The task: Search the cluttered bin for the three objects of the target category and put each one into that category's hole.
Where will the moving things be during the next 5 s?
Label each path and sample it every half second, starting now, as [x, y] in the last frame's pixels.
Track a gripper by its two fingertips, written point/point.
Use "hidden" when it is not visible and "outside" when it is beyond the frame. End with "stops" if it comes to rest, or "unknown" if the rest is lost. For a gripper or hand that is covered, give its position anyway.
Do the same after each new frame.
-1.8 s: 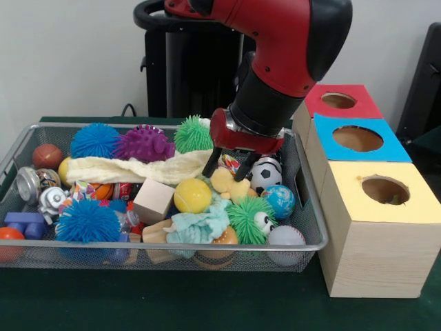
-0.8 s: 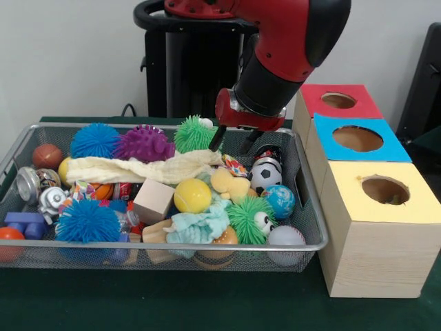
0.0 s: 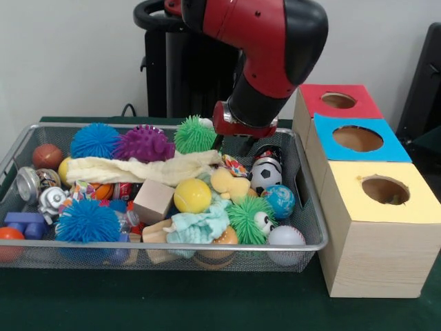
green spiky ball with eyes: [196, 137] [212, 142] [240, 159] [243, 160] [244, 160] [243, 159] [250, 148] [265, 161] [236, 178] [145, 171] [107, 171]
small soccer ball: [265, 178] [266, 178] [274, 180] [274, 181] stops
colorful polka-dot fabric: [233, 166] hidden hidden hidden hidden hidden [243, 170] [243, 167] hidden [244, 167] [244, 167]
gripper: [236, 156]/[215, 156] [238, 178]/[217, 178] [242, 182]/[221, 182] [241, 182]/[227, 183] [231, 185]/[231, 185] [238, 177]/[238, 177] [254, 149]/[254, 149] [262, 142]/[262, 142] [238, 151]/[238, 151] [155, 151]/[155, 151] [99, 140]/[99, 140]

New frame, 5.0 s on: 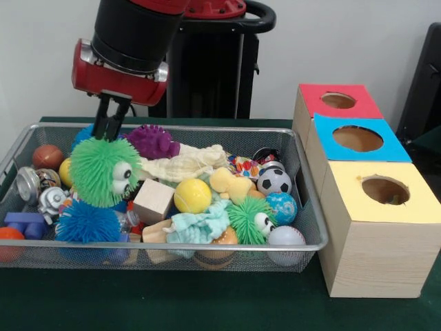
green spiky ball with eyes: [105, 171] [125, 166] [145, 161] [145, 185] [144, 221] [143, 229] stops
gripper: [100, 140]/[100, 140] [122, 137]/[122, 137] [138, 136]/[138, 136] [143, 136]/[137, 135] [154, 137]/[126, 134] [156, 137]/[128, 134] [193, 132]/[166, 130] [247, 126]/[222, 126] [261, 136]/[237, 135] [250, 158]/[227, 157] [231, 171]/[210, 170]

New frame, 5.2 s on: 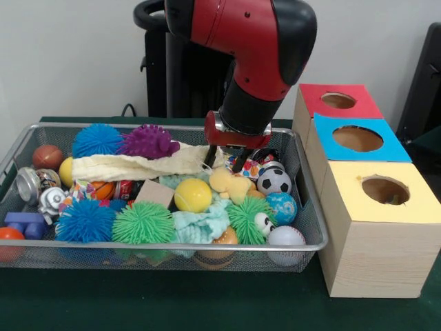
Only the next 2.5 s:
gripper: [230, 171]/[209, 170] [229, 166]/[208, 165] [233, 165]/[212, 164] [251, 165]/[229, 164] [259, 170]/[237, 170] [243, 176]/[222, 176]

